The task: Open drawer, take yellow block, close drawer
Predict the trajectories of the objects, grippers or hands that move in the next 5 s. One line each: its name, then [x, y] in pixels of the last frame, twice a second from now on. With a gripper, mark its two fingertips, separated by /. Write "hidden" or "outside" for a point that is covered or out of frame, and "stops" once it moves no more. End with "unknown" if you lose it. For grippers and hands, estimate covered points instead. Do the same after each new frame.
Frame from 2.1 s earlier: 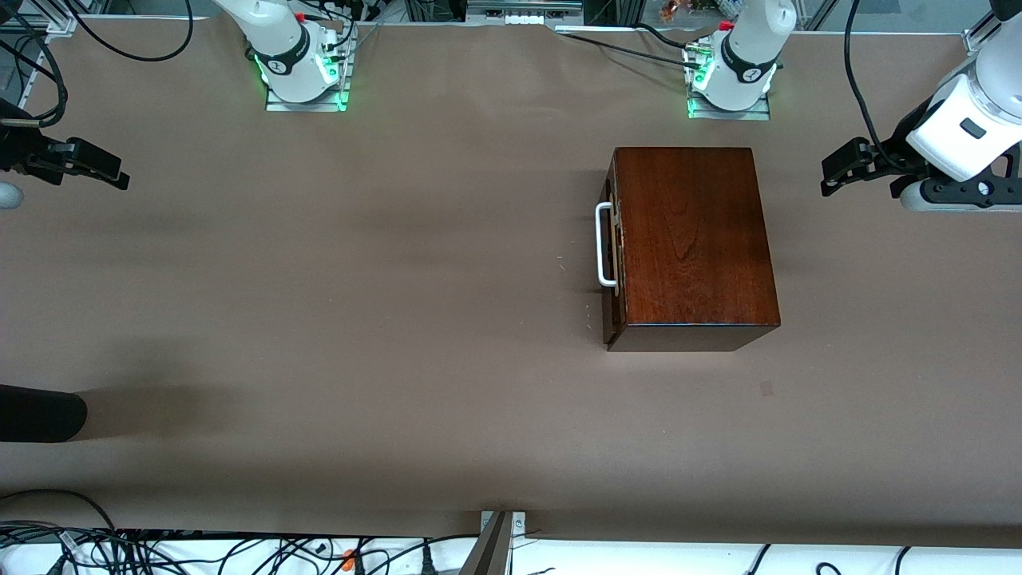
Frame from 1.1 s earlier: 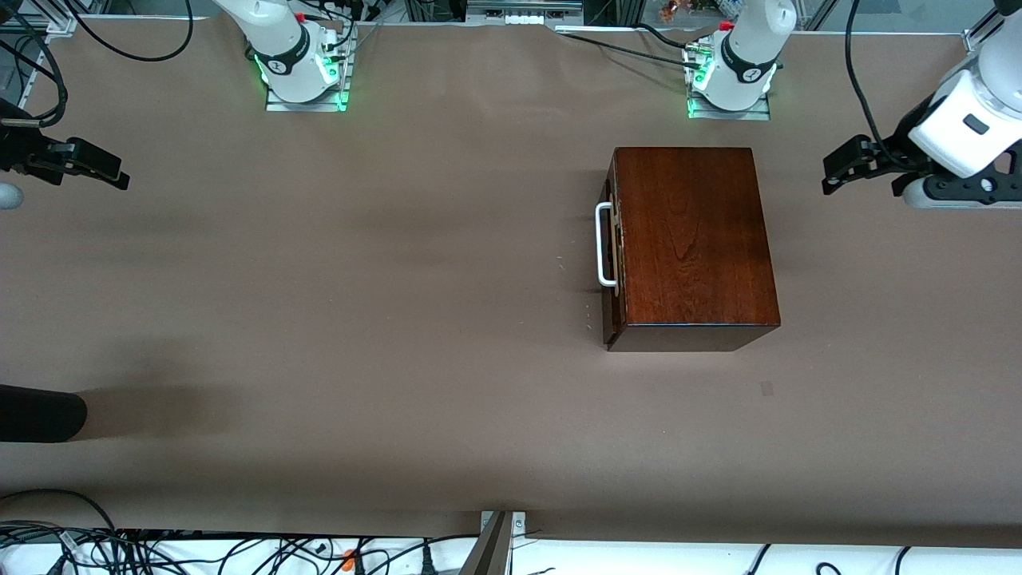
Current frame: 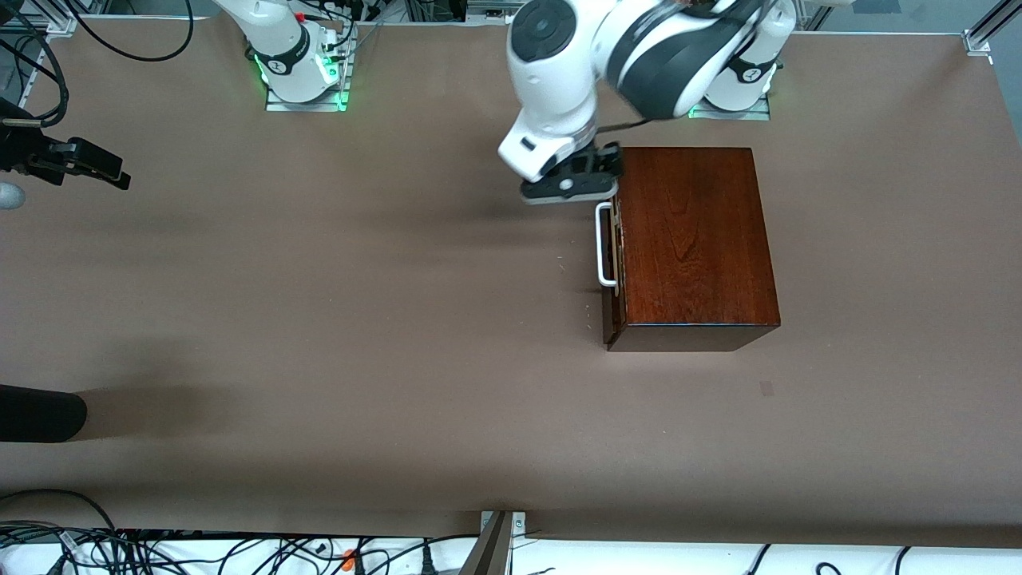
wooden drawer with white handle: [682, 246] [682, 246] [682, 246] [682, 246] [682, 246] [670, 246] [650, 246] [633, 246] [612, 246] [591, 246] [588, 246]
yellow block: hidden hidden hidden hidden hidden hidden [611, 206] [595, 206] [575, 206] [552, 206] [548, 206]
robot's left gripper: [551, 187]/[604, 183] [542, 221]/[589, 220] [550, 229]/[596, 229] [558, 235]/[603, 234] [558, 241]/[602, 239] [543, 243]/[586, 240] [525, 242]/[568, 239] [508, 241]/[551, 239] [491, 241]/[533, 239] [463, 238]/[507, 238] [462, 229]/[511, 226]

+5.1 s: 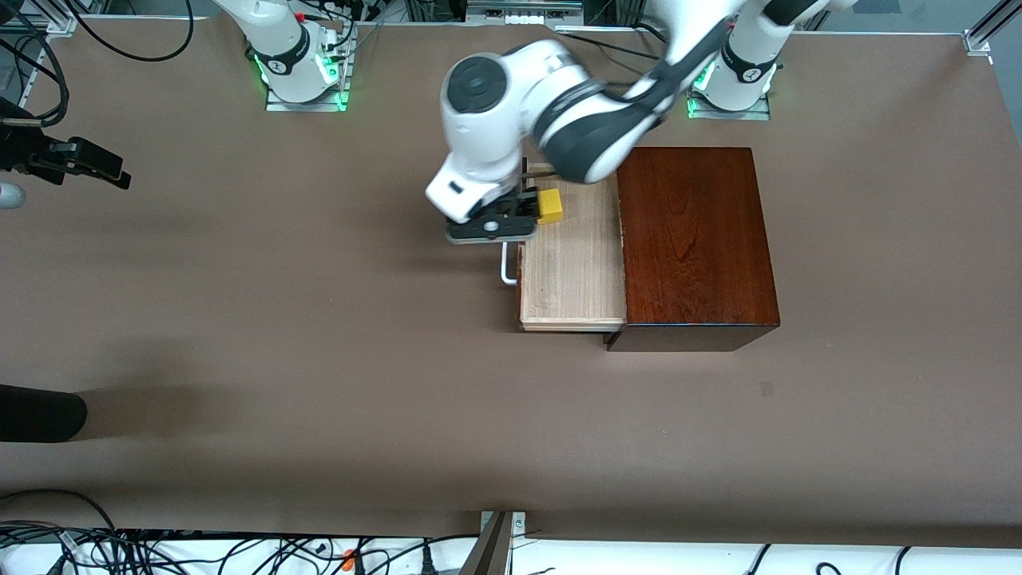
robot's left gripper: [473, 226]/[523, 223] [602, 228]/[660, 223] [692, 245]/[751, 241] [806, 220]/[870, 224] [830, 213]/[894, 221] stops
robot's right gripper: [64, 179]/[125, 183] [69, 176]/[130, 180] [151, 173]/[211, 172] [263, 191]/[316, 206] [375, 174]/[416, 208] [487, 163]/[510, 206] [545, 172]/[562, 214] [551, 191]/[566, 230] [547, 194]/[563, 233] [539, 188]/[554, 228] [541, 187]/[555, 224]

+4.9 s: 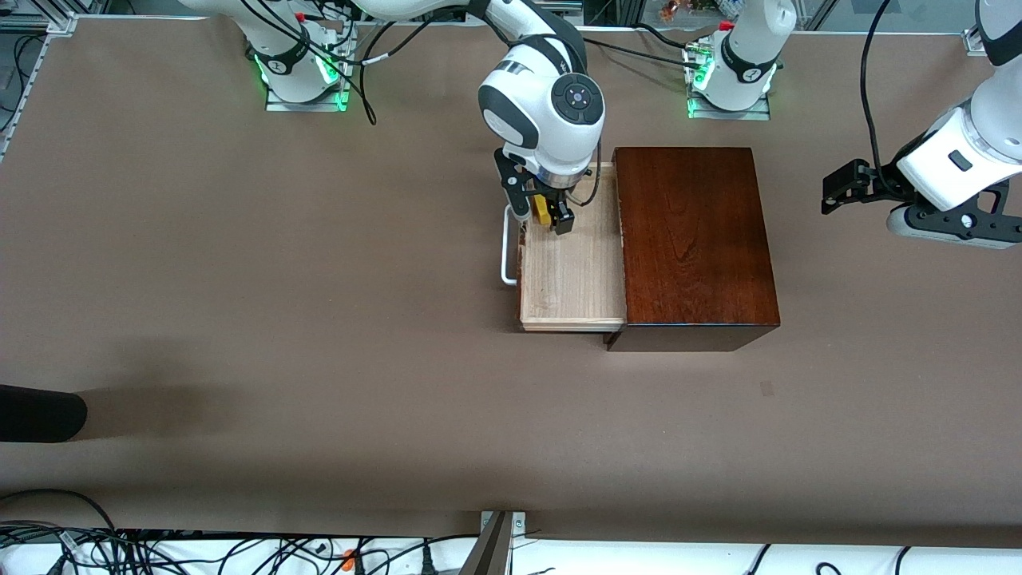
yellow block: [548, 206] [548, 204] [551, 201] [496, 203] [399, 252] [301, 296] [258, 321] [252, 330] stops
robot's left gripper: [826, 207]/[890, 217] [825, 207]/[889, 216] [824, 206]/[889, 216] [824, 206]/[888, 216] [825, 206]/[890, 216] [803, 197]/[870, 211] [705, 174]/[766, 201] [581, 162]/[626, 199] [522, 160]/[537, 209] [504, 185]/[500, 230] [507, 207]/[501, 249]
robot's right gripper: [540, 187]/[554, 227] [543, 194]/[553, 218] [548, 190]/[560, 212] [496, 183]/[515, 206] [386, 245]/[412, 262] [271, 297]/[299, 303] [240, 325]/[268, 325] [234, 336]/[260, 334] [227, 335]/[263, 333] [197, 316]/[245, 314] [124, 256]/[182, 254]

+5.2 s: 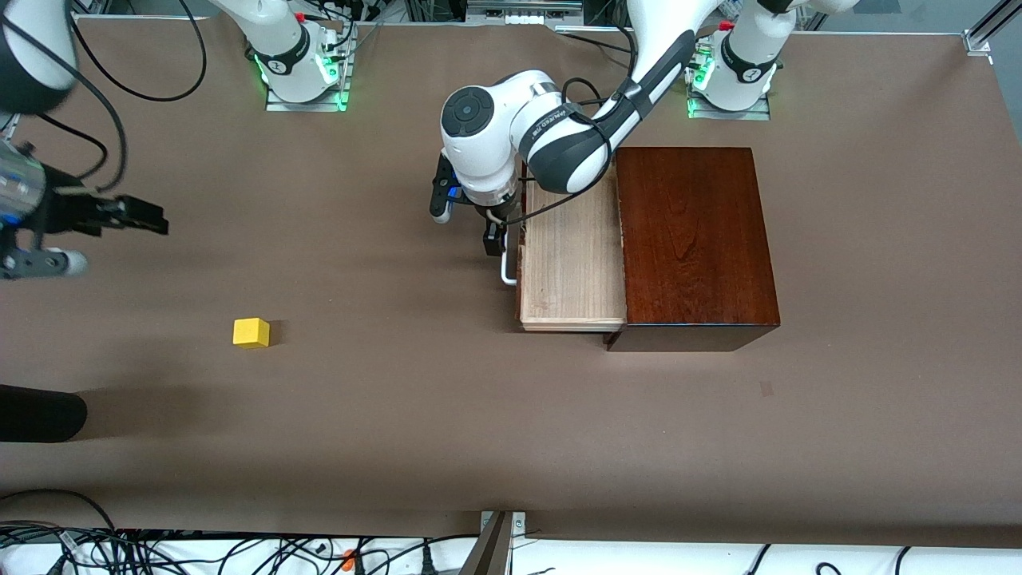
wooden drawer with white handle: [588, 246] [588, 246] [606, 246] [624, 246] [650, 246] [675, 246] stops
robot's left gripper: [507, 208]/[501, 249] [512, 214]/[506, 255] [519, 214]/[515, 256] [549, 217]/[549, 260] [575, 215]/[578, 260] [598, 216]/[604, 261] [607, 217]/[615, 261] [573, 206]/[591, 247] [577, 190]/[612, 228] [654, 194]/[709, 227] [743, 188]/[813, 207]
robot's right gripper: [104, 232]/[165, 230] [97, 223]/[158, 222] [68, 188]/[129, 188] stops

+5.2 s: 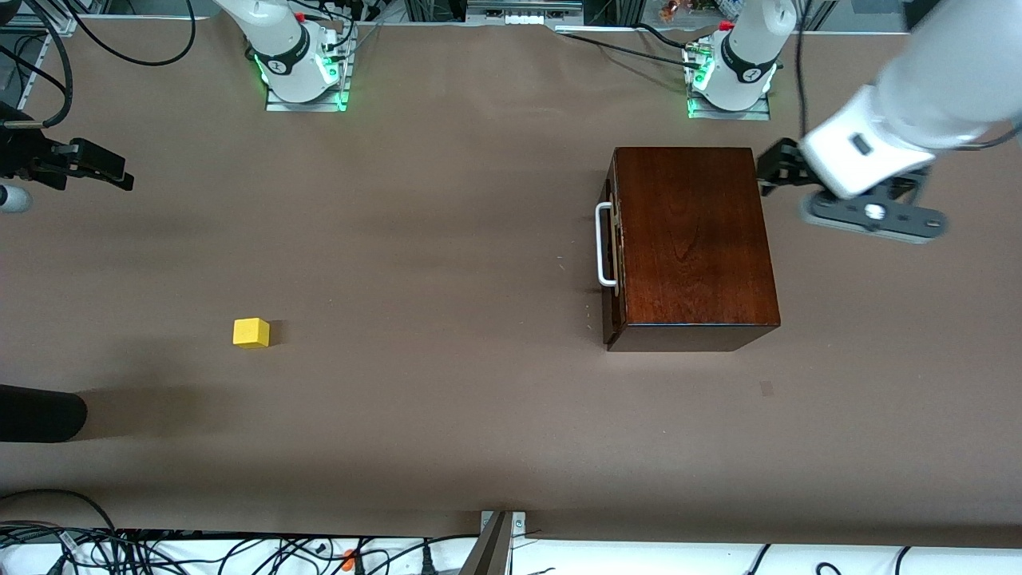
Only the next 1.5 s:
robot's left gripper: [769, 189]/[838, 202] [821, 202]/[888, 205] [819, 195]/[883, 198] [820, 192]/[883, 199]

